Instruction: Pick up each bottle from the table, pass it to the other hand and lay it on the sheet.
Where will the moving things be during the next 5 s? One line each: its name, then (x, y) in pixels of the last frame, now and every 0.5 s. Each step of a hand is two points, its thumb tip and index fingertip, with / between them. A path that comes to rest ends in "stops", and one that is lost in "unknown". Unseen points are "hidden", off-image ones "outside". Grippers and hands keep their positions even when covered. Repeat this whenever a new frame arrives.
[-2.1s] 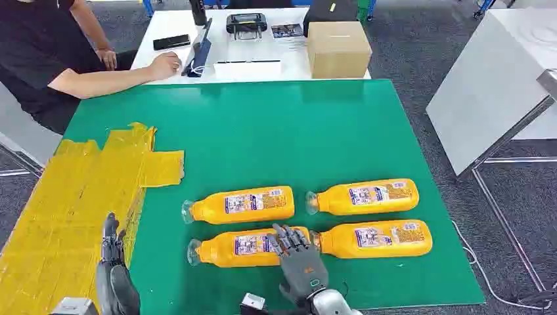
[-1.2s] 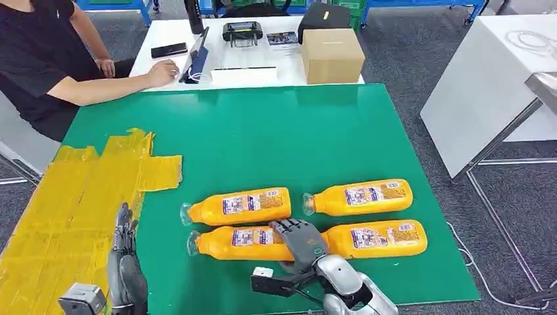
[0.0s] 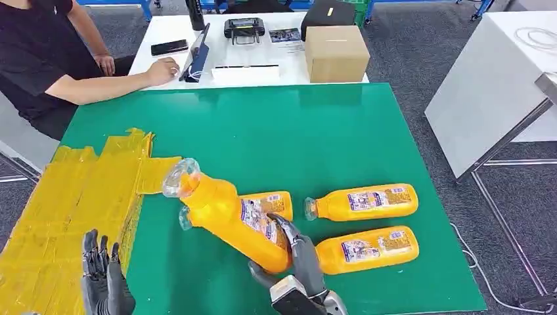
orange juice bottle: (233, 219) (223, 218) (185, 244) (151, 267) (138, 274) (142, 268) (145, 249) (124, 238) (98, 246) (73, 273) (65, 283)
left robot hand: (114, 260)/(91, 231) (162, 285)/(131, 221) (175, 285)/(132, 228) (171, 282)/(136, 217) (166, 282)/(133, 230) (172, 275)/(143, 234) (171, 262)/(148, 218) (140, 258)/(129, 210) (115, 265)/(118, 216) (87, 288)/(106, 241) (75, 292)/(96, 239)
right robot hand: (251, 264)/(269, 215) (245, 262)/(259, 211) (225, 277)/(227, 226) (200, 292)/(192, 239) (190, 295)/(178, 245) (194, 290)/(188, 233) (213, 263)/(219, 198) (229, 233)/(233, 171) (230, 224)/(231, 168) (229, 228)/(221, 176) (230, 230)/(220, 183)
human hand on the left: (171, 58)/(179, 67) (171, 58)/(178, 67) (171, 58)/(178, 67) (171, 57)/(178, 66) (171, 57)/(178, 66) (171, 57)/(178, 66) (171, 57)/(178, 66) (171, 57)/(178, 66) (171, 57)/(178, 66) (171, 57)/(178, 66) (150, 81)/(156, 91)

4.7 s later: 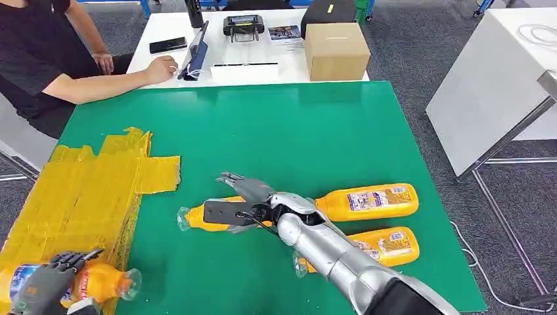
orange juice bottle: (63, 284) (66, 283) (69, 282) (71, 281) hidden hidden hidden (148, 70) (163, 66) (169, 65) (170, 64)
orange juice bottle: (238, 212) (239, 212) (239, 212) (241, 212) (245, 213) (249, 214) (251, 215) (252, 215) (236, 212) (220, 199) (191, 203)
left robot hand: (77, 298)/(101, 251) (73, 288)/(92, 231) (70, 278)/(83, 212) (65, 270)/(74, 196) (55, 269)/(65, 191) (45, 268)/(56, 186) (36, 270)/(51, 184) (29, 273)/(48, 184) (7, 285)/(33, 192) (18, 292)/(42, 213) (76, 294)/(78, 222)
right robot hand: (229, 230)/(217, 179) (230, 230)/(223, 185) (232, 230)/(229, 190) (234, 231)/(235, 195) (239, 232)/(240, 196) (244, 233)/(245, 197) (247, 233)/(248, 197) (248, 233)/(249, 196) (238, 230)/(238, 191) (221, 225)/(231, 180) (197, 235)/(209, 185)
human hand on the left: (171, 57)/(178, 66) (137, 96)/(142, 107) (103, 135)/(107, 148) (77, 166)/(78, 181) outside outside outside (145, 84)/(162, 102) (160, 82)/(175, 100) (152, 64)/(160, 76) (149, 58)/(154, 65)

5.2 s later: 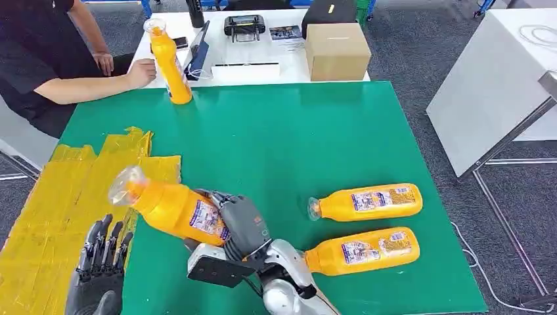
orange juice bottle: (176, 211) (164, 225) (158, 232) (131, 261) (121, 292) (124, 293) (126, 294) (126, 295) (115, 295) (57, 286) (33, 276)
left robot hand: (110, 293)/(97, 222) (137, 292)/(109, 220) (133, 294)/(107, 223) (123, 302)/(98, 230) (117, 303)/(96, 235) (105, 297)/(83, 254) (95, 294)/(72, 271) (91, 297)/(67, 276) (84, 295)/(59, 277) (66, 268)/(38, 262) (71, 278)/(55, 247)
right robot hand: (186, 242)/(195, 191) (177, 255)/(184, 209) (171, 261)/(176, 214) (155, 287)/(149, 236) (151, 312)/(137, 260) (156, 313)/(139, 263) (161, 313)/(142, 262) (160, 308)/(145, 242) (163, 304)/(150, 225) (176, 305)/(160, 221) (187, 303)/(170, 215)
human hand on the left: (151, 60)/(156, 66) (149, 55)/(156, 63) (153, 62)/(161, 72) (155, 70)/(164, 81) stops

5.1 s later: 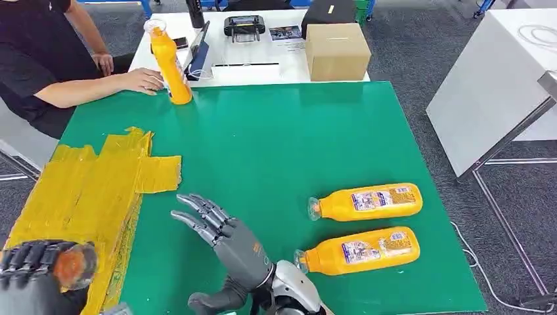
orange juice bottle: (39, 273) (48, 283) (72, 284) (98, 278) (118, 268) (122, 262) (123, 262) (123, 261) (92, 234) (42, 191) (21, 141)
left robot hand: (78, 292)/(70, 245) (112, 290)/(115, 251) (135, 291)/(141, 254) (153, 289)/(160, 253) (168, 283)/(174, 243) (170, 278)/(171, 225) (162, 284)/(167, 228) (150, 291)/(158, 233) (118, 297)/(133, 228) (73, 304)/(98, 218) (39, 307)/(72, 207)
right robot hand: (189, 302)/(171, 213) (189, 297)/(171, 211) (186, 298)/(166, 211) (182, 300)/(161, 212) (178, 301)/(158, 213) (175, 301)/(154, 215) (173, 301)/(152, 216) (173, 301)/(151, 218) (215, 299)/(201, 222) (286, 296)/(286, 227) (353, 294)/(363, 232)
human hand on the left: (157, 71)/(165, 83) (156, 71)/(165, 82) (157, 71)/(166, 83) (157, 71)/(165, 82) (159, 75)/(167, 86) (163, 75)/(171, 85) (143, 109)/(154, 111) (90, 192)/(109, 173) outside outside outside

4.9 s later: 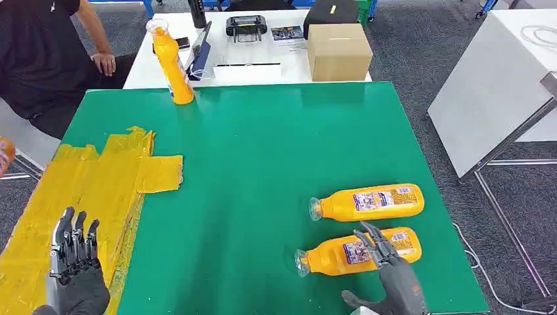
orange juice bottle: (2, 157) (100, 79) (138, 66) (147, 68) stops
orange juice bottle: (360, 251) (360, 251) (360, 251) (360, 251) (360, 250) (360, 249) (361, 243) (362, 245) (356, 237) (350, 226) (346, 220)
orange juice bottle: (368, 203) (368, 203) (368, 203) (368, 203) (368, 203) (368, 203) (368, 203) (364, 190) stops
left robot hand: (37, 310)/(70, 209) (47, 298)/(80, 202) (55, 293)/(90, 198) (62, 286)/(100, 192) (65, 282)/(105, 190) (66, 281)/(106, 189) (68, 278)/(109, 187) (70, 278)/(113, 188) (71, 275)/(115, 186) (73, 272)/(116, 184) (81, 268)/(121, 185)
right robot hand: (343, 294)/(354, 231) (396, 294)/(398, 232) (410, 295)/(409, 234) (403, 293)/(399, 234) (394, 288)/(389, 234) (393, 284)/(387, 234) (397, 276)/(387, 230) (393, 264)/(379, 218) (386, 255)/(372, 212) (381, 249)/(367, 210) (373, 246)/(361, 206)
human hand on the left: outside (124, 80)/(144, 102) (134, 82)/(150, 102) (145, 75)/(157, 87) (162, 66)/(172, 72) (178, 60)/(187, 67) (178, 60)/(187, 67) (178, 60)/(187, 67) (178, 60)/(187, 67) outside outside

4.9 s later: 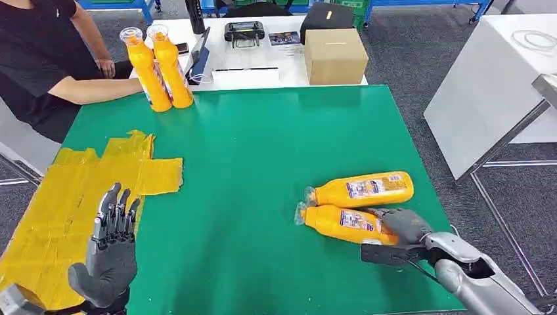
orange juice bottle: (351, 225) (326, 198) (273, 182) (208, 185) (169, 201) (136, 245) (127, 263) (130, 262) (134, 260) (120, 251) (100, 241)
left robot hand: (74, 269)/(117, 184) (111, 265)/(133, 190) (147, 256)/(148, 192) (174, 252)/(157, 197) (170, 252)/(148, 203) (163, 259)/(145, 202) (163, 266)/(150, 212) (168, 265)/(153, 221) (173, 262)/(156, 229) (148, 261)/(134, 226) (111, 261)/(104, 218)
right robot hand: (379, 247)/(363, 210) (350, 239)/(352, 193) (301, 222)/(300, 173) (248, 219)/(238, 171) (213, 233)/(202, 186) (184, 268)/(170, 221) (176, 283)/(162, 236) (175, 286)/(160, 236) (176, 287)/(158, 234) (217, 267)/(204, 211) (272, 238)/(267, 182)

